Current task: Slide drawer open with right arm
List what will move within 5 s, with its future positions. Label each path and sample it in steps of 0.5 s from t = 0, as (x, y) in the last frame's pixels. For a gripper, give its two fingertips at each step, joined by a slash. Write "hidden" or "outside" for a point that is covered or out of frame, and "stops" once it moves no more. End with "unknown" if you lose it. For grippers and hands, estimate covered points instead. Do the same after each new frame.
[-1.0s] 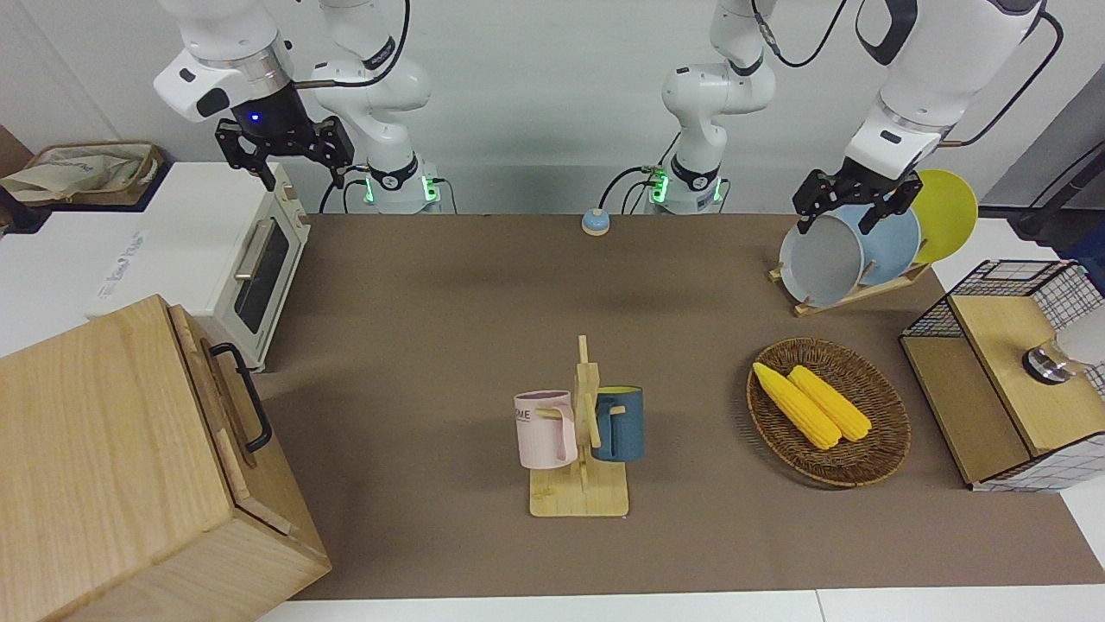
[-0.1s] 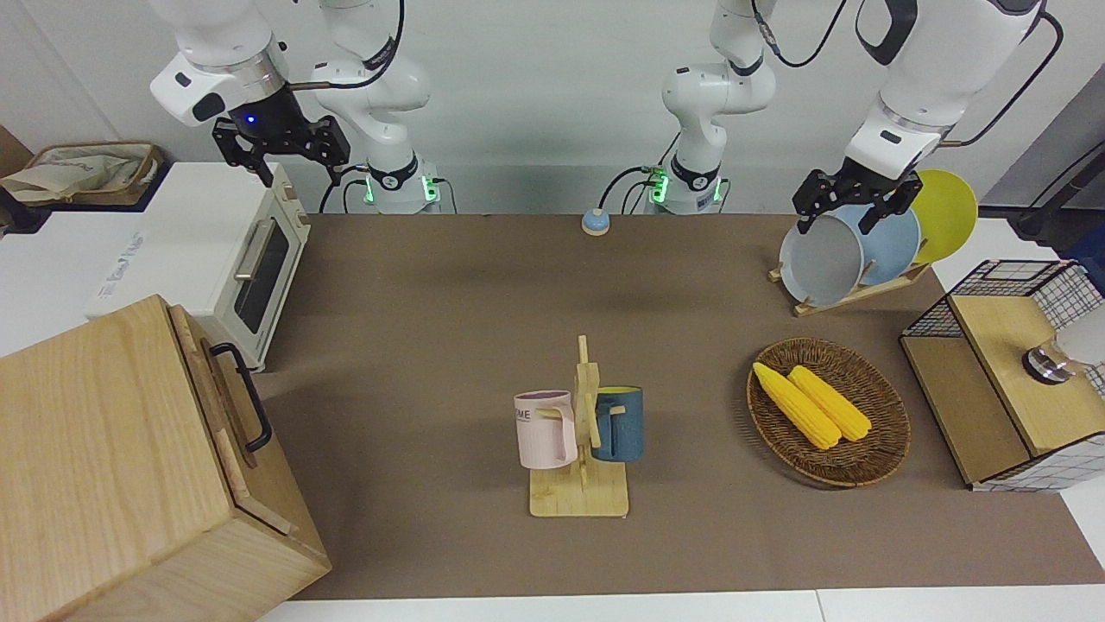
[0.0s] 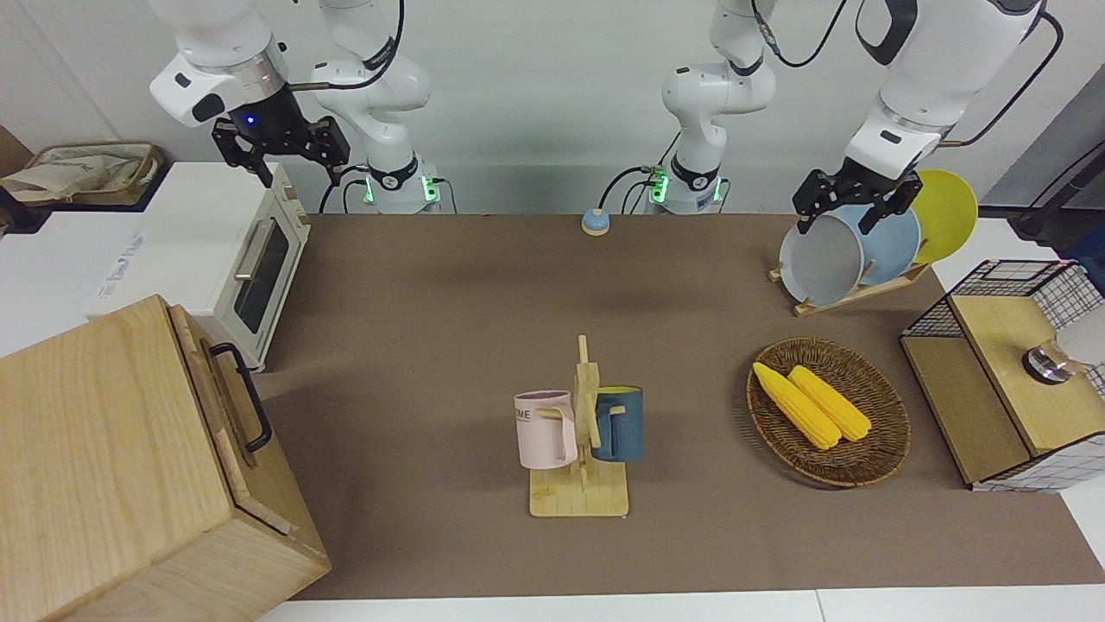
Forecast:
wooden drawer with black handle: (131, 463) (131, 463) (131, 463) (131, 463) (131, 463) (131, 463) (131, 463) (131, 463) (131, 463) (133, 463) (174, 442)
robot's right gripper: (274, 183)/(336, 181) (246, 183)/(312, 189) (227, 198)/(300, 213) (224, 255)/(294, 274) (242, 284)/(299, 307) (255, 321)/(296, 348) (237, 346)/(275, 373) (226, 365)/(258, 389) (233, 386)/(241, 392) (236, 386)/(242, 392) (280, 365)/(286, 371)

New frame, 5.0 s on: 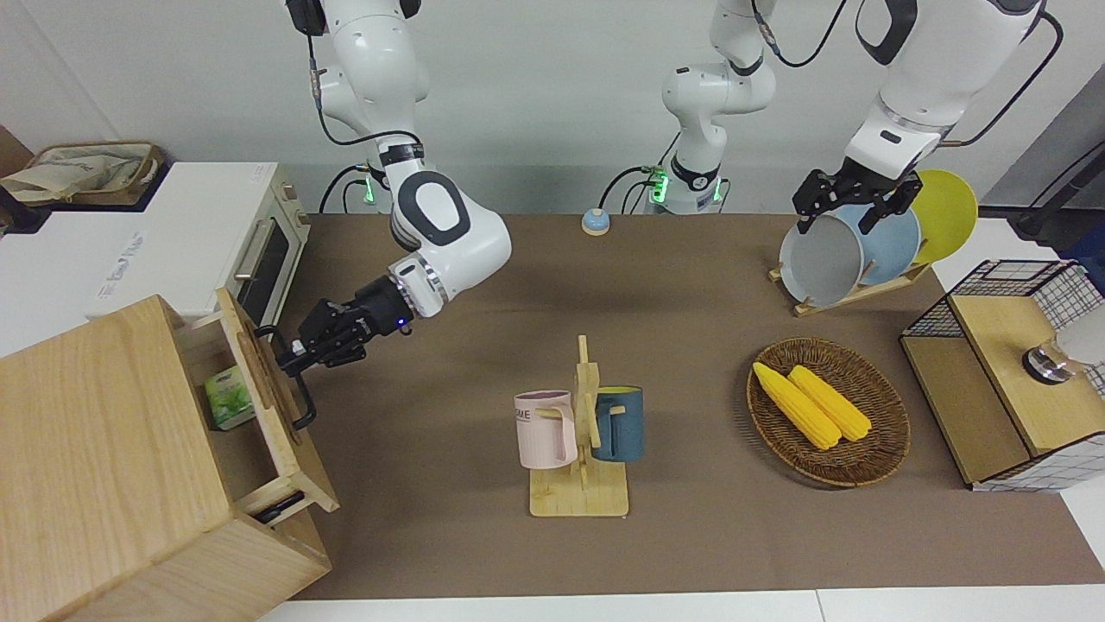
wooden drawer with black handle: (174, 442) (225, 420) (281, 394) (305, 382) stops
small green packet: (230, 397) (281, 373) (341, 346) (364, 334) stops
robot's right gripper: (280, 365)/(286, 371) (330, 341)/(335, 347) (388, 314)/(391, 320) (415, 302)/(417, 308) (421, 295)/(427, 314) (427, 285)/(438, 317) (464, 267)/(482, 300) (478, 260)/(512, 285) (449, 238)/(502, 254) (411, 218)/(473, 225) (332, 226)/(397, 227)

